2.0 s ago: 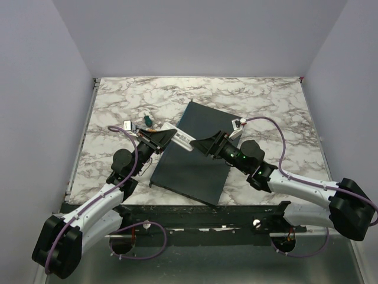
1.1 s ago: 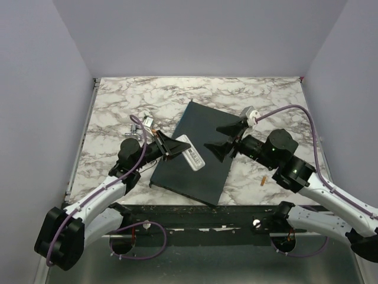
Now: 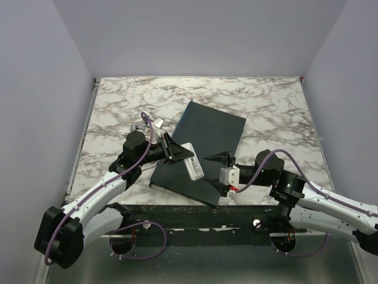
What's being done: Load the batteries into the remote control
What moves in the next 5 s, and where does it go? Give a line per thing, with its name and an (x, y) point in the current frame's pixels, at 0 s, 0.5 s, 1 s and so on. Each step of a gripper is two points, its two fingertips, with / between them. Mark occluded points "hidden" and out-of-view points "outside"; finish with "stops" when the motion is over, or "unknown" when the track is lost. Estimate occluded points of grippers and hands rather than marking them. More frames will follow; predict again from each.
robot's right gripper: (203, 178)/(203, 159) (199, 173)/(201, 155) (199, 173)/(201, 155) (198, 172)/(200, 155) (198, 170)/(200, 153) (198, 168)/(201, 150) (197, 166)/(202, 148) (198, 161)/(204, 144) (200, 169)/(204, 149) (199, 173)/(202, 153) (198, 171)/(201, 151)

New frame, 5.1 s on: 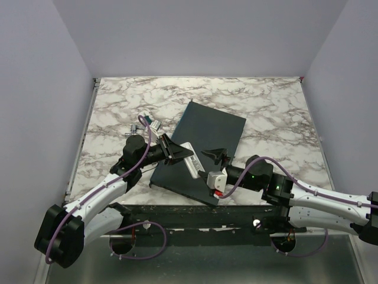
robot's right gripper: (198, 171)/(201, 151) (199, 172)/(201, 152) (197, 170)/(200, 150) (197, 167)/(201, 147) (197, 165)/(202, 145) (196, 163)/(202, 144) (197, 163)/(203, 143) (198, 161)/(205, 142) (199, 164)/(205, 144) (202, 169)/(207, 148) (203, 169)/(209, 148)

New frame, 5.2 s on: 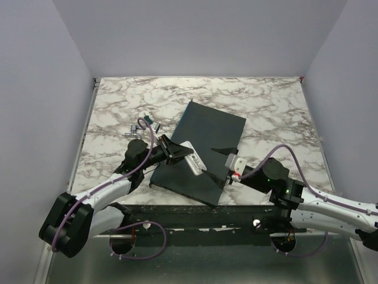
white remote control: (193, 158) (191, 156) (191, 155) (190, 155) (190, 155) (190, 155) (190, 155) (188, 157) (174, 156) (170, 157) (169, 157)
white battery cover with label: (197, 160) (194, 157) (194, 157) (194, 157) (194, 157) (194, 157) (194, 157) (204, 149) hidden hidden (207, 164)
robot's left gripper: (192, 151)/(193, 150) (191, 148)/(192, 147) (191, 148)/(191, 147) (191, 148)/(191, 147) (191, 148)/(191, 147) (190, 148)/(191, 147) (190, 148)/(191, 147) (189, 150)/(190, 149) (172, 148)/(173, 147) (168, 150)/(169, 149) (167, 149)/(169, 148)
robot's right gripper: (202, 168)/(210, 148) (192, 164)/(208, 153) (192, 165)/(207, 157) (193, 164)/(204, 157) (193, 163)/(203, 157) (193, 163)/(200, 158) (194, 162)/(198, 159) (202, 153)/(207, 151) (208, 161)/(213, 159) (203, 167)/(214, 163) (226, 154)/(241, 156)

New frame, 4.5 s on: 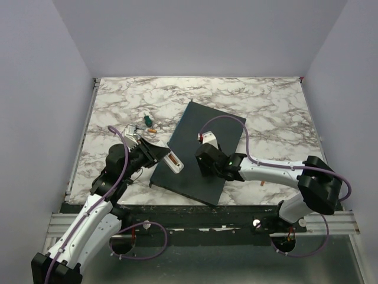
white remote control: (169, 157) (169, 157) (172, 154) (174, 153) (176, 152) (176, 151) (176, 151) (177, 151) (178, 151) stops
orange battery: (263, 180) (263, 180) (263, 180) (263, 180) (263, 180) (262, 180) (260, 175) (253, 159) (242, 143) (238, 161) (235, 175)
robot's left gripper: (168, 150)/(169, 149) (167, 149)/(169, 148) (169, 147)/(171, 146) (172, 145)/(174, 144) (174, 144)/(175, 143) (174, 143)/(176, 143) (174, 144)/(176, 143) (174, 144)/(175, 143) (176, 144)/(178, 143) (177, 141)/(178, 140) (179, 140)/(179, 141)
robot's right gripper: (202, 167)/(214, 163) (227, 154)/(242, 156) (255, 161)/(269, 169) (254, 172)/(267, 182) (255, 174)/(266, 184) (258, 175)/(265, 182) (260, 177)/(263, 180) (258, 173)/(259, 174) (242, 141)/(243, 141) (233, 165)/(233, 164) (236, 175)/(235, 173)

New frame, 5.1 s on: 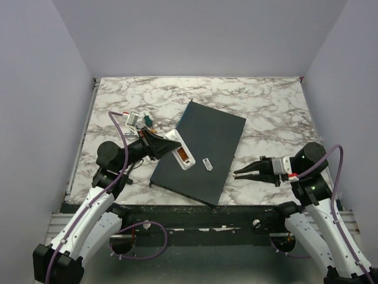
white remote control: (180, 150) (180, 153) (182, 153) (181, 151) (180, 149) (181, 158) (182, 163) (184, 163) (189, 159) (189, 155) (188, 151)
orange battery: (234, 175) (233, 166) (234, 154) (236, 149) (236, 146) (237, 151) (236, 158) (236, 156) (239, 145) (217, 146) (207, 125)
robot's left gripper: (179, 141)/(180, 142) (180, 145)/(181, 147) (183, 145)/(183, 147) (182, 143)/(183, 144) (179, 141)/(180, 143) (182, 151)/(182, 153) (182, 157)/(182, 160) (185, 154)/(185, 157) (190, 150)/(190, 151) (189, 147)/(190, 147) (187, 143)/(188, 143)
robot's right gripper: (235, 175)/(235, 173) (234, 167)/(234, 165) (235, 154)/(235, 152) (236, 148)/(237, 147) (236, 146)/(237, 145) (237, 149)/(238, 148) (236, 158)/(236, 156) (236, 155)/(236, 153) (239, 146)/(240, 144) (218, 146)/(219, 145) (207, 126)/(208, 126)

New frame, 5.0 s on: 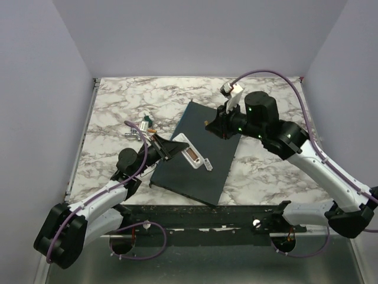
orange battery: (207, 125) (208, 135) (197, 146) (193, 150) (193, 151) (192, 151) (193, 152) (193, 153) (193, 153) hidden (193, 153)
robot's right gripper: (207, 126)/(208, 126) (210, 135)/(212, 134) (194, 148)/(195, 147) (192, 150)/(194, 149) (192, 152)/(193, 151) (192, 155)/(193, 154) (191, 154)/(192, 153) (191, 153)/(192, 152) (190, 155)/(193, 152) (189, 154)/(194, 150) (189, 150)/(197, 144)

